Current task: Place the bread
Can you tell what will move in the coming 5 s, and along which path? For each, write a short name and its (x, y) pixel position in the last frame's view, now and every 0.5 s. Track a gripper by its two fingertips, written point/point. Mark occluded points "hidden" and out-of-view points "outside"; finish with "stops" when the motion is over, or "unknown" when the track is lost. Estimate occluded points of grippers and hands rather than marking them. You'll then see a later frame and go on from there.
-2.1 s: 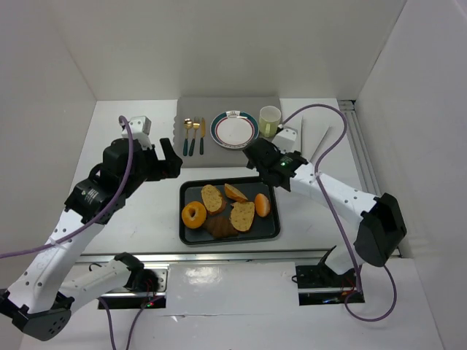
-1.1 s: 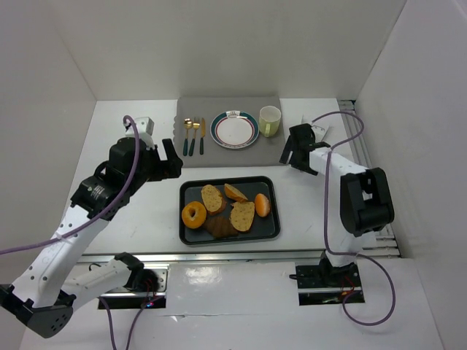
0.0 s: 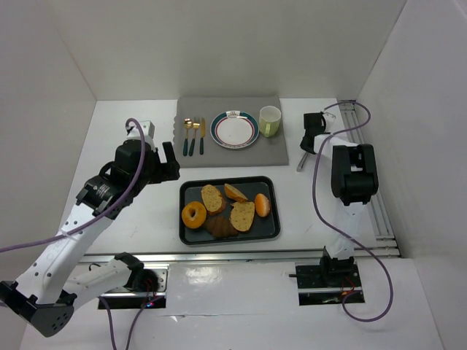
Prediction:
metal tongs: (309, 144) (301, 151) (295, 202) (288, 212) (281, 214) (277, 198) (252, 161) (239, 138) (244, 126) (254, 141) (248, 199)
small orange bread roll: (262, 205) (262, 205) (262, 205) (262, 205) (262, 202) (260, 183) (240, 148) (229, 128) stops
robot's left gripper: (151, 167)/(178, 164) (154, 166)/(180, 163) (156, 165)/(181, 161) (156, 164)/(181, 161) (156, 164)/(181, 160) (156, 163)/(181, 160) (158, 178)/(181, 175) (163, 203)/(187, 202) (184, 213)/(205, 215) (185, 209)/(207, 210) (168, 189)/(190, 185)
robot's right gripper: (309, 148)/(311, 149) (296, 154)/(299, 155) (290, 206)/(299, 208) (282, 214)/(296, 217) (273, 218)/(287, 219) (276, 198)/(284, 198) (238, 150)/(245, 149) (234, 143)/(249, 143) (240, 122)/(257, 123) (249, 142)/(267, 141) (242, 208)/(257, 203)

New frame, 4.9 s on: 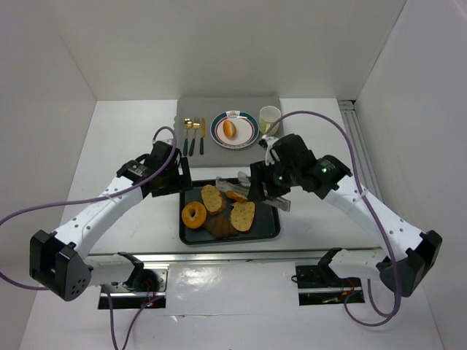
metal tongs: (252, 192) (230, 222) (225, 222) (225, 203) (238, 156) (261, 129) (254, 133) (248, 115) (250, 164) (248, 192) (252, 193)
orange bagel: (194, 214) (194, 214) (194, 214) (195, 197) (216, 143) (249, 112) (247, 122) stops
robot's left gripper: (168, 191)/(191, 187) (160, 185)/(182, 179) (159, 186)/(181, 181) (148, 182)/(170, 176) (141, 178)/(162, 169) (141, 178)/(162, 169) (142, 178)/(163, 170) (142, 178)/(164, 170) (146, 175)/(167, 168) (150, 175)/(170, 167) (150, 176)/(170, 168)
robot's right gripper: (249, 197)/(264, 192) (226, 227)/(240, 222) (220, 228)/(231, 224) (223, 206)/(229, 204) (236, 155)/(242, 155) (259, 128)/(265, 129) (251, 135)/(262, 137) (242, 114)/(258, 117) (242, 163)/(257, 160) (245, 197)/(259, 191) (253, 200)/(256, 198)

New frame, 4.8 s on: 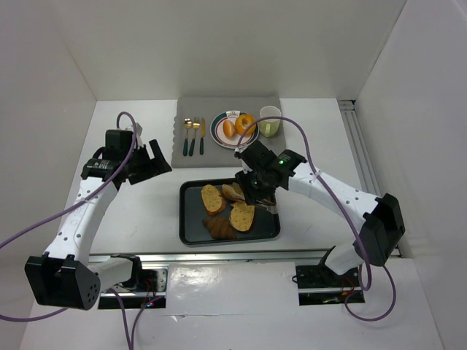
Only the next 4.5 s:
metal tongs: (252, 199) (253, 182) (241, 148) (231, 131) (227, 135) (225, 140) (226, 132) (244, 134) (287, 151) (309, 162)
bread slice: (233, 192) (234, 170) (226, 135) (219, 117) (216, 122) (215, 127) stops
robot's right gripper: (248, 203)/(257, 198) (253, 186)/(255, 185) (243, 130)/(245, 130) (228, 133)/(230, 133) (225, 138)/(227, 139) (221, 143)/(224, 143) (217, 142)/(226, 142) (246, 128)/(257, 129) (302, 159)/(312, 162) (301, 153)/(321, 162)

